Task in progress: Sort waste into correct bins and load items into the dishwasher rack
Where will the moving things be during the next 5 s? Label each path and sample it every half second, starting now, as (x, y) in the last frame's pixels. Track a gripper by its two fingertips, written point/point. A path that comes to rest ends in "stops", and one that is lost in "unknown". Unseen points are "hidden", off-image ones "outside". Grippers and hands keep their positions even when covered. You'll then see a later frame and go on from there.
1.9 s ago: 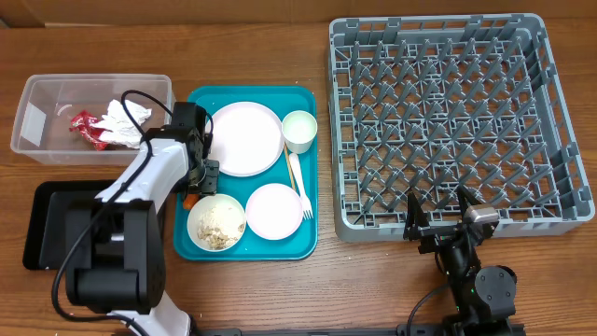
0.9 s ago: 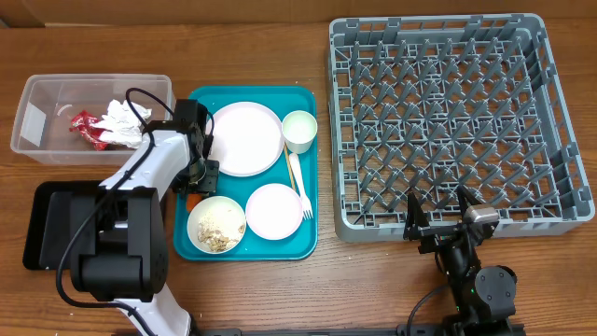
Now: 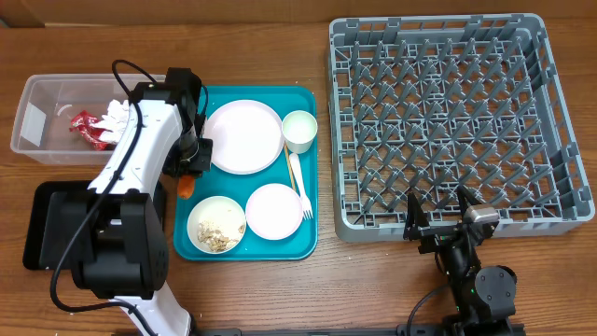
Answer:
orange carrot: (190, 171) (166, 183) (131, 198) (96, 219) (98, 233) (96, 232) (97, 234) (99, 240) (97, 248) stops
robot's left gripper: (184, 175)/(195, 176) (170, 181)/(182, 181) (129, 204)/(142, 201) (87, 228)/(96, 220) (102, 240)/(110, 231) (97, 241)/(106, 231) (99, 243)/(106, 232) (96, 247)/(105, 235) (94, 249)/(97, 244) (97, 176)/(97, 176) (201, 165)/(201, 165)

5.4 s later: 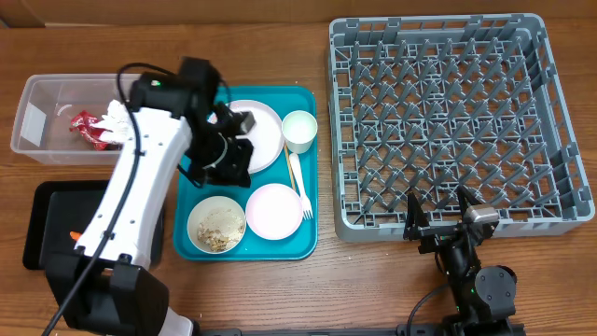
robot's left gripper: (248, 185)/(248, 185) (247, 225)/(247, 225) (241, 228)/(248, 228) (247, 221)/(247, 221) (243, 218)/(243, 218) (234, 232)/(240, 232) (231, 232)/(247, 233) (237, 234)/(249, 236) stops

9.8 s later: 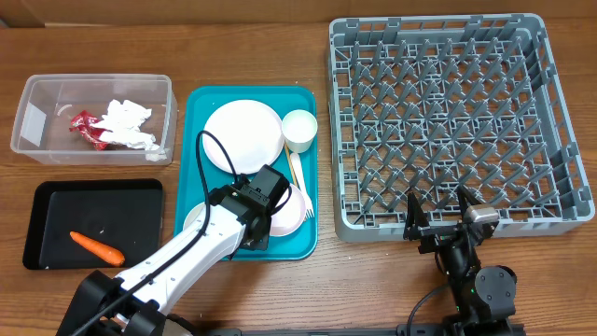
white bowl: (212, 227) (212, 227) (213, 227) (211, 224) (210, 209) (186, 207) (156, 209) (125, 211) (114, 208) (107, 202) (101, 197)
rice and food scraps: hidden hidden hidden hidden hidden hidden hidden (120, 221) (118, 225) (116, 229) (114, 233)
robot's left gripper: (235, 234)/(243, 235) (236, 235)/(242, 236) (239, 236)/(239, 236) (238, 235)/(238, 235) (241, 217)/(241, 217) (211, 202)/(211, 202) (177, 199)/(178, 199) (148, 201)/(149, 201) (123, 187)/(123, 187) (115, 180)/(115, 179) (105, 194)/(105, 193)

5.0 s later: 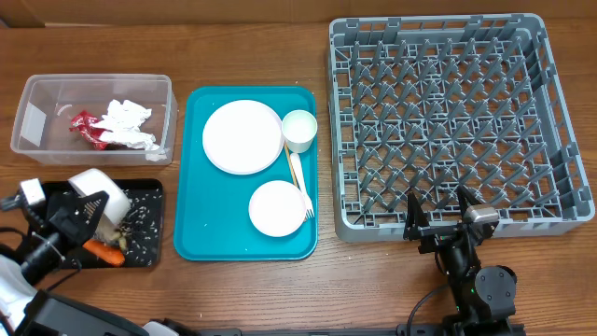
white bowl: (101, 197) (94, 195) (90, 192) (86, 188) (89, 188) (91, 189) (94, 190) (114, 173) (157, 167) (204, 165) (210, 184)
robot's left gripper: (105, 194)/(105, 193) (99, 196)/(99, 196) (95, 192)/(95, 192) (90, 188)/(90, 188) (91, 189)/(91, 189) (94, 190)/(94, 190) (98, 191)/(98, 191) (112, 171)/(112, 171) (164, 161)/(164, 161) (220, 163)/(220, 163) (238, 185)/(238, 185)

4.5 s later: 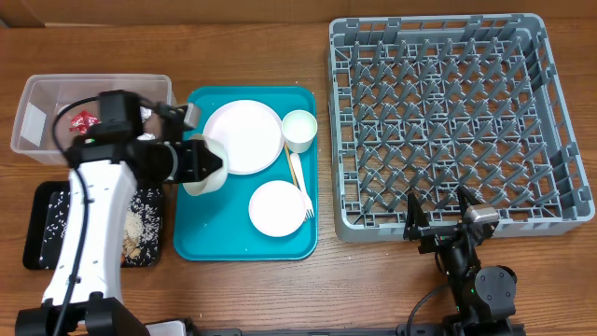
white bowl: (204, 165) (210, 184) (215, 203) (217, 208) stops
white cup: (299, 131) (299, 131) (299, 131) (299, 131) (299, 131) (299, 131) (299, 131) (299, 131) (299, 129) (299, 129) (282, 129)
robot's left gripper: (220, 163)/(220, 163) (238, 185)/(238, 185) (241, 206)/(241, 206) (237, 213)/(245, 213) (239, 188)/(255, 189) (255, 171)/(290, 173) (261, 132)/(295, 124) (270, 123)/(300, 114) (274, 136)/(295, 130) (285, 133)/(285, 133) (274, 132)/(274, 132)

